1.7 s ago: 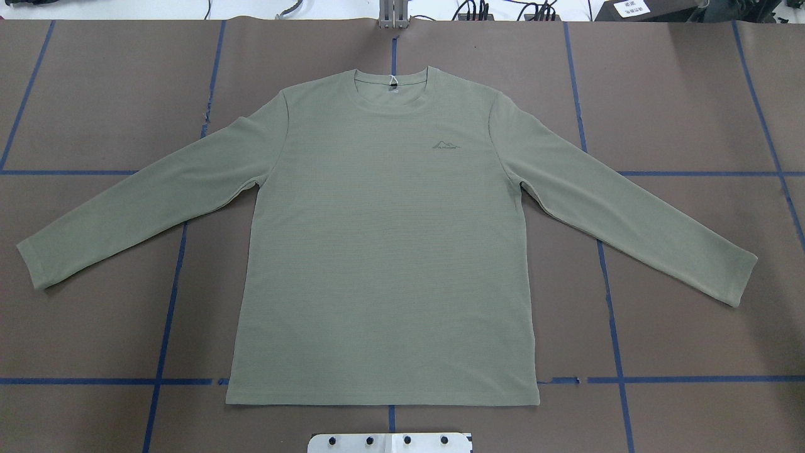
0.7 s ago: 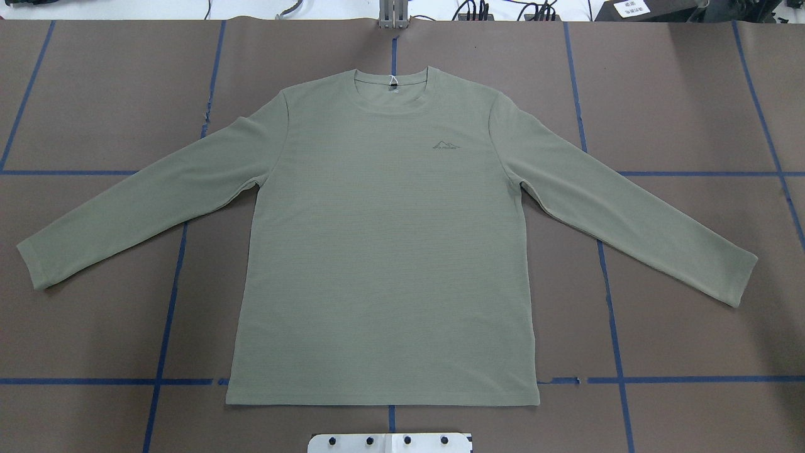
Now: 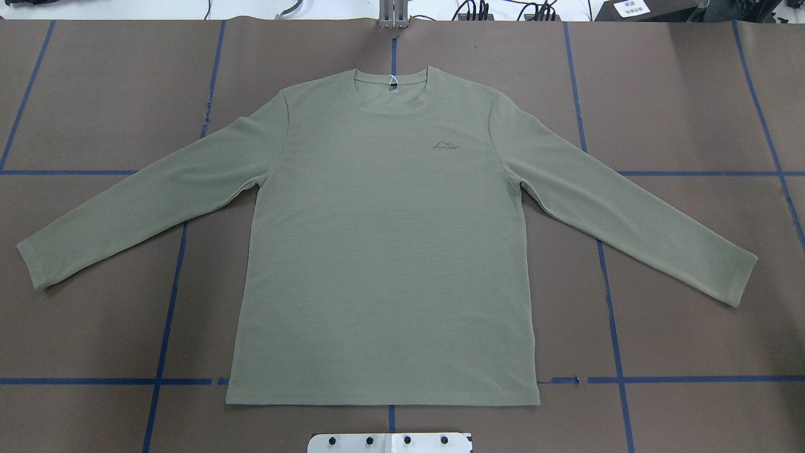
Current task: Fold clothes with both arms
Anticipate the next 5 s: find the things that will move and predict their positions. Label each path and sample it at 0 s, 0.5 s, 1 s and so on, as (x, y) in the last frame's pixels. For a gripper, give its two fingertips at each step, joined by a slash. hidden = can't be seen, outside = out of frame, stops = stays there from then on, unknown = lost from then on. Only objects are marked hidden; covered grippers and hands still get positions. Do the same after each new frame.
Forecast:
green long-sleeve shirt: (390, 235) (390, 235) (390, 235) (390, 235) (390, 235) (390, 235) (388, 234) (381, 233) (370, 234) (363, 237) (361, 239)
robot's right gripper: outside (764, 226)/(804, 229) (742, 250)/(774, 251) (735, 257)/(765, 257) (733, 257)/(758, 257) (739, 253)/(740, 253) (715, 232)/(716, 232) (625, 161)/(626, 162) (492, 76)/(494, 76) (352, 67)/(354, 67) (301, 111)/(303, 111)

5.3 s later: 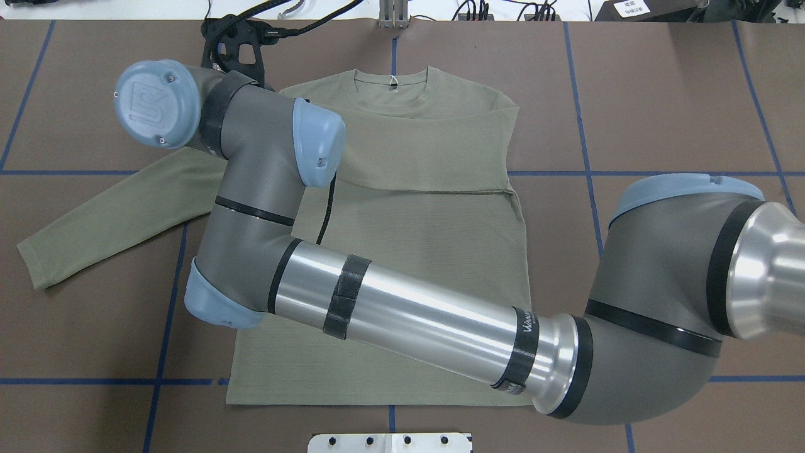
robot's left gripper: outside outside outside outside outside outside/(15, 262) (14, 261)/(47, 293) (24, 272)/(48, 295) (28, 271)/(51, 293) (35, 275)/(51, 290) (47, 281)/(48, 282)
robot's right gripper: (287, 107)/(289, 107) (276, 98)/(291, 101) (260, 59)/(313, 72) (385, 19)/(444, 26) (586, 53)/(643, 46) (703, 90)/(755, 77) (721, 103)/(774, 90) stops

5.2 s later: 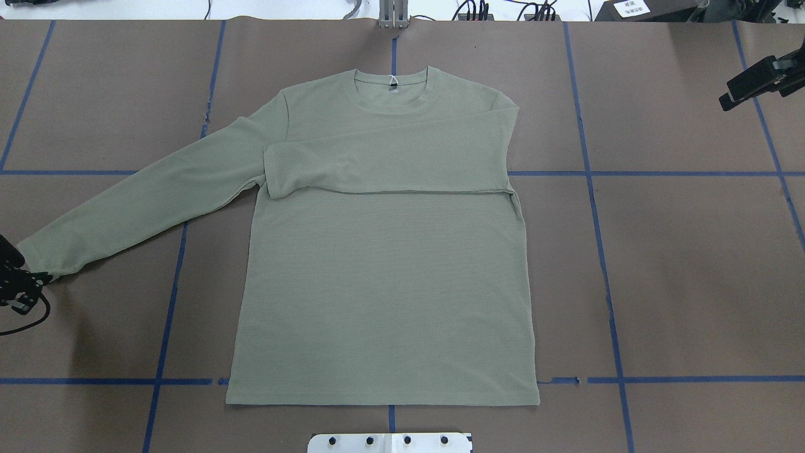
green long-sleeve shirt: (361, 239) (366, 238) (373, 238) (381, 239) (385, 240) stops
robot's left gripper: (49, 278)/(50, 279) (70, 235)/(71, 235) (141, 128)/(142, 128) (272, 50)/(273, 51) (405, 92)/(406, 92) (441, 151)/(451, 157) (434, 167)/(472, 188) (347, 138)/(389, 160) (214, 96)/(252, 129) (168, 103)/(202, 136) (165, 107)/(199, 140)
robot's right gripper: (724, 105)/(777, 92) (727, 111)/(780, 98) (729, 110)/(782, 98) (732, 108)/(785, 96) (736, 104)/(790, 93) (737, 104)/(792, 93) (720, 107)/(773, 94) (612, 108)/(666, 100) (465, 109)/(515, 106) (393, 137)/(433, 133) (376, 160)/(408, 154)

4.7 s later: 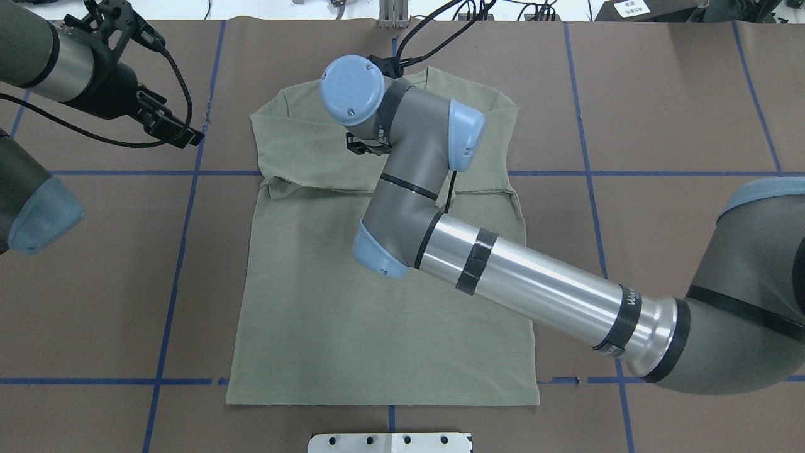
robot's left gripper: (166, 106)/(200, 139) (166, 108)/(199, 141) (166, 109)/(200, 142) (166, 109)/(200, 142) (166, 110)/(200, 142) (167, 110)/(201, 142) (168, 109)/(201, 142) (166, 108)/(206, 135) (175, 167)/(221, 181) (191, 269)/(237, 274) (217, 354)/(252, 350)
robot's right gripper: (380, 151)/(416, 145) (379, 166)/(408, 159) (386, 178)/(411, 171) (397, 177)/(408, 173) (415, 164)/(416, 164) (481, 143)/(481, 142) (501, 135)/(506, 132) (466, 140)/(500, 129) (484, 194)/(533, 195) (502, 294)/(554, 305) (503, 325)/(555, 340)

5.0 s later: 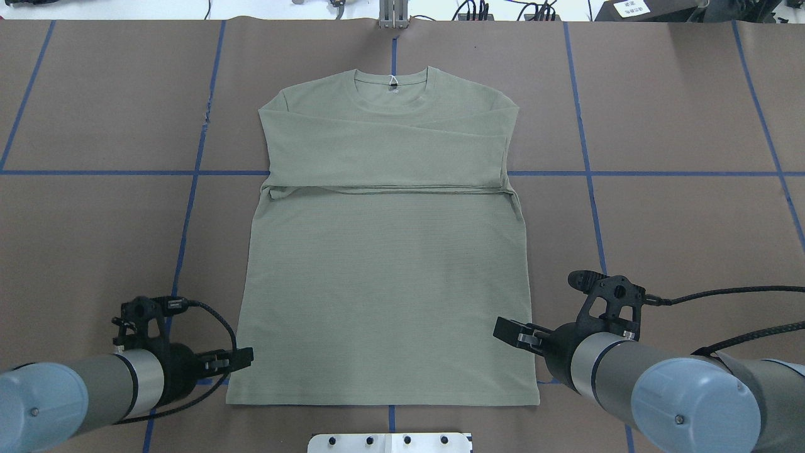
robot's left gripper: (218, 355)/(252, 351) (222, 388)/(255, 384) (223, 390)/(253, 387) (227, 392)/(252, 390) (234, 393)/(246, 391) (241, 391)/(242, 391) (251, 381)/(252, 381) (253, 364)/(254, 364) stops
robot's right gripper: (503, 325)/(555, 340) (503, 326)/(555, 341) (502, 326)/(554, 341) (503, 326)/(555, 341) (503, 328)/(555, 342) (504, 325)/(554, 339) (509, 334)/(551, 351) (510, 369)/(550, 387) (521, 380)/(556, 395) (521, 384)/(550, 397) (520, 389)/(544, 399)

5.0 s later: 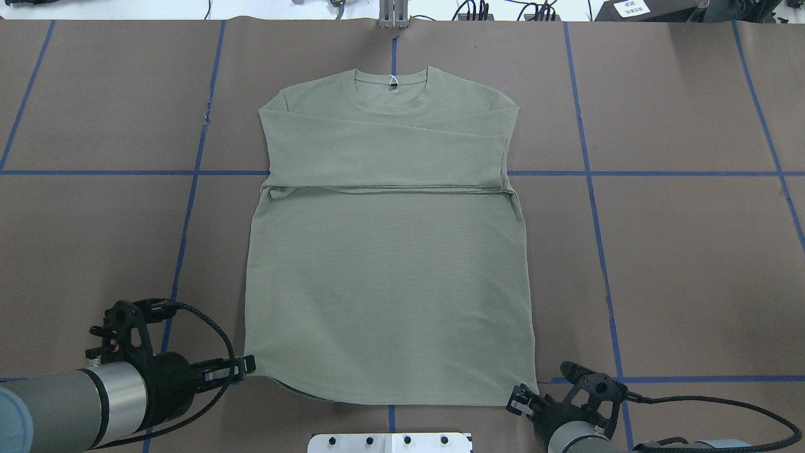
green long-sleeve shirt: (391, 240) (390, 240) (389, 249) (387, 281) (388, 249) (387, 215) (386, 204) (386, 201) (386, 191) stops
robot's left gripper: (253, 361)/(254, 361) (252, 361)/(253, 361) (242, 363)/(244, 362) (194, 397)/(196, 397) (241, 340)/(242, 340) (245, 189)/(246, 189) (248, 135)/(249, 135) (266, 118)/(267, 118) (256, 104)/(257, 104) (254, 110)/(261, 111) (236, 127)/(273, 134)
robot's right gripper: (520, 389)/(544, 399) (528, 391)/(534, 394) (536, 383)/(537, 383) (584, 396)/(586, 397) (575, 341)/(577, 341) (539, 224)/(541, 224) (513, 145)/(515, 145) (506, 117)/(507, 117) (515, 109)/(516, 109) (500, 119)/(516, 120) (487, 111)/(533, 113)

